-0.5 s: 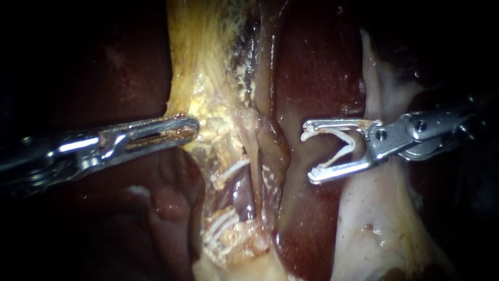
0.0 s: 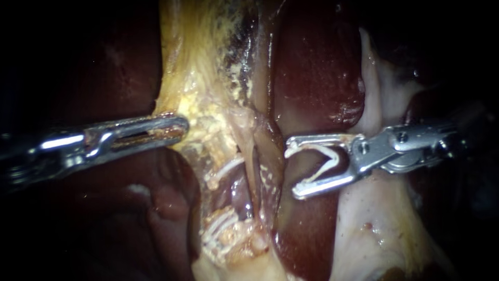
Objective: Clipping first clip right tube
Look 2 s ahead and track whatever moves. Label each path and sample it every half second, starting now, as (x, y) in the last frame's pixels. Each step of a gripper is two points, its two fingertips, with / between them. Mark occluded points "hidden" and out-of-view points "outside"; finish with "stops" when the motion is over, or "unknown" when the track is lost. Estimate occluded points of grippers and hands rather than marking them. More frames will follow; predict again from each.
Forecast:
white surgical clip: (313, 162) (274, 187) (257, 202) (253, 223) (253, 236)
yellowish gallbladder: (209, 78) (199, 80) stops
left gripper: (189, 123)/(184, 136) (172, 123)/(167, 137) stops
right gripper: (287, 141)/(295, 194) (250, 168)/(258, 215) (233, 185)/(242, 230) (230, 210)/(242, 252) (233, 222)/(242, 263)

